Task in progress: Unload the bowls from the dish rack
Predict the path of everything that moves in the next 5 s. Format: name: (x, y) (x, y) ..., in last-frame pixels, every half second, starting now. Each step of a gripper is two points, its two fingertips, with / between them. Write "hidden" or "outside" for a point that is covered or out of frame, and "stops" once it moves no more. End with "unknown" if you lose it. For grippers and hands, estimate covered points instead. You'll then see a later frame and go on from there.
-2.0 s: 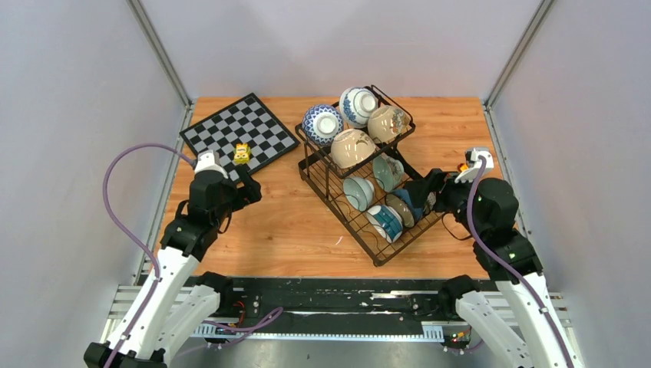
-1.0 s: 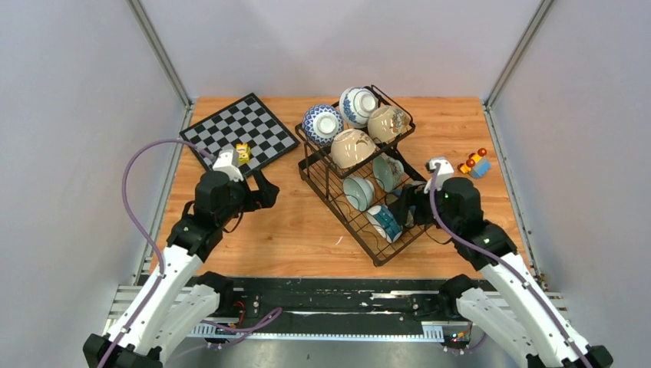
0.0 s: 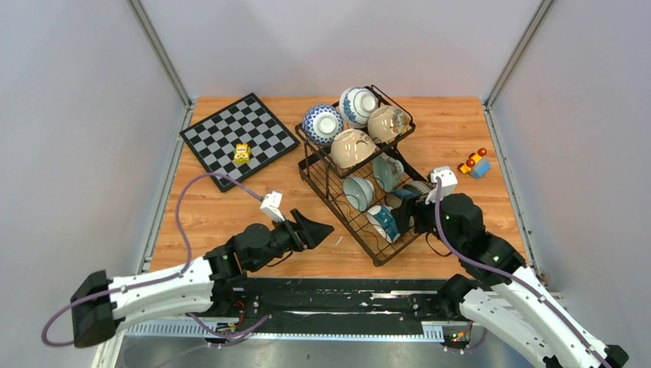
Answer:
robot's left gripper: (319, 228)/(332, 226) (356, 224)/(366, 220) (366, 225)/(374, 220) (363, 223)/(372, 217) (372, 222)/(382, 216) (373, 226)/(385, 221) (379, 228)/(389, 223) (384, 225)/(390, 222) (386, 224)/(390, 222) stops
robot's right gripper: (392, 210)/(417, 203) (396, 216)/(421, 209) (400, 216)/(424, 209) stops

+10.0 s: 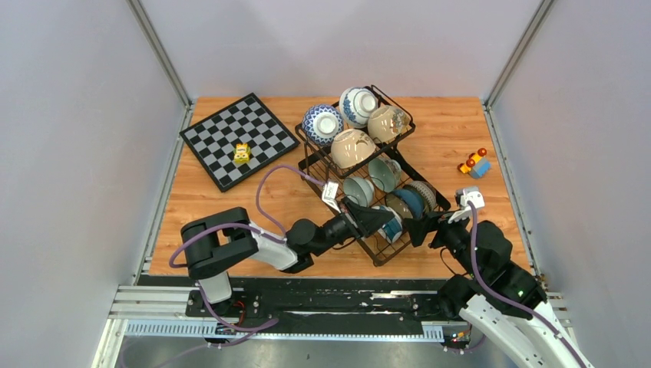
robot's left gripper: (394, 214)/(394, 214) (361, 220)/(364, 224) (321, 224)/(338, 228) (296, 235)/(316, 238) (292, 237)/(315, 239) (307, 228)/(331, 229) (325, 221)/(347, 221) (334, 218)/(346, 219) (334, 218)/(345, 218) (336, 218)/(346, 220) (339, 214)/(349, 218)
robot's right gripper: (405, 218)/(431, 212) (405, 202)/(434, 200) (437, 172)/(462, 188) (441, 177)/(459, 194) (435, 183)/(449, 200) (436, 188)/(448, 204) (432, 194)/(444, 209) (431, 200)/(443, 215) (432, 196)/(447, 215) (430, 177)/(448, 193) (420, 189)/(441, 198)

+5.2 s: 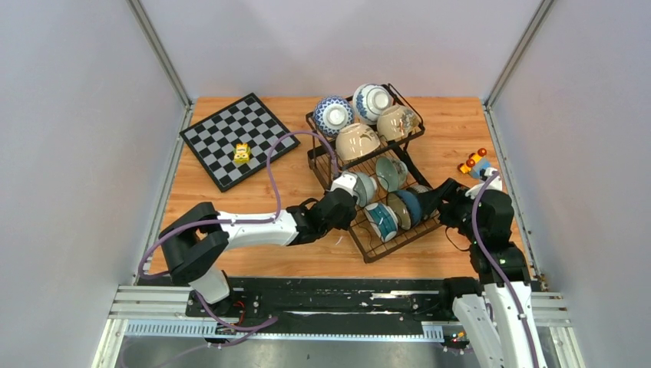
black wire dish rack with bowls: (374, 172) (377, 168) (379, 165) (375, 159) (368, 154) (364, 155) (359, 159) stops
teal and white bowl: (380, 221) (382, 217) (381, 213) (370, 206) (356, 200) (349, 200) (343, 204) stops
robot's left gripper: (342, 211)/(352, 215) (344, 204)/(353, 208) (340, 196)/(348, 198) (331, 185)/(337, 186) (321, 175)/(325, 175) (319, 174)/(322, 174) (295, 186)/(309, 186) (294, 201)/(313, 196) (326, 200)/(334, 196) (333, 198)/(339, 194) (339, 202)/(343, 199)
robot's right gripper: (419, 194)/(441, 204) (415, 198)/(437, 205) (399, 202)/(420, 202) (390, 206)/(411, 202) (388, 216)/(408, 211) (389, 213)/(411, 207) (389, 208)/(413, 203) (391, 208)/(416, 203) (387, 218)/(409, 213) stops

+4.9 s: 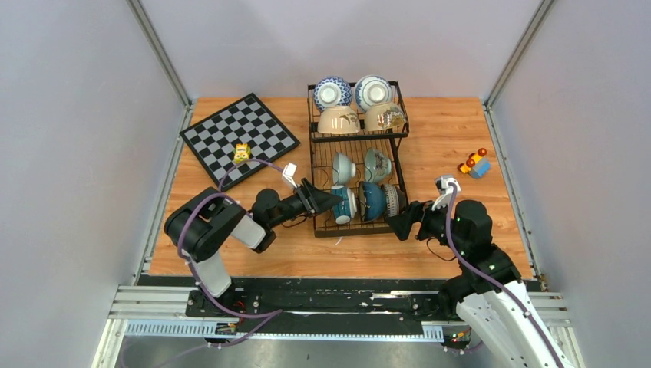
robot's left gripper: (338, 202)/(342, 198) (342, 204)/(344, 201) (347, 202)/(348, 200) (349, 200)/(350, 200) (351, 200)/(351, 199) (351, 200)/(352, 199) (351, 200)/(352, 199) (352, 201)/(353, 200) (351, 202)/(353, 198) (343, 203)/(347, 201) (342, 205)/(345, 203)

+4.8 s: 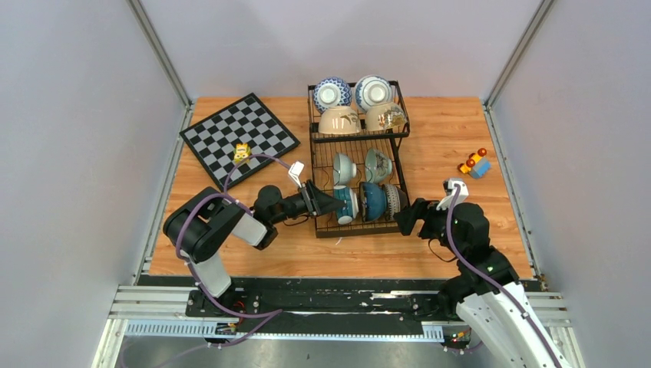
teal and white bowl: (346, 204) (345, 204) (345, 204) (347, 204) (350, 203) (350, 199) (347, 192) (342, 193) (331, 197) (324, 196) (318, 198)
robot's left gripper: (342, 205)/(345, 204) (339, 206)/(343, 204) (338, 208)/(340, 206) (342, 203)/(342, 203) (345, 201)/(345, 201) (345, 199)/(345, 199) (343, 189)/(343, 189) (339, 192)/(339, 192) (333, 199)/(333, 199) (329, 191)/(329, 191) (323, 200)/(323, 200)
robot's right gripper: (395, 214)/(419, 213) (395, 215)/(419, 214) (395, 215)/(419, 214) (395, 215)/(419, 214) (395, 216)/(419, 215) (395, 216)/(419, 215) (396, 216)/(420, 215) (395, 217)/(419, 215) (394, 218)/(417, 216) (391, 218)/(414, 217) (381, 208)/(402, 206)

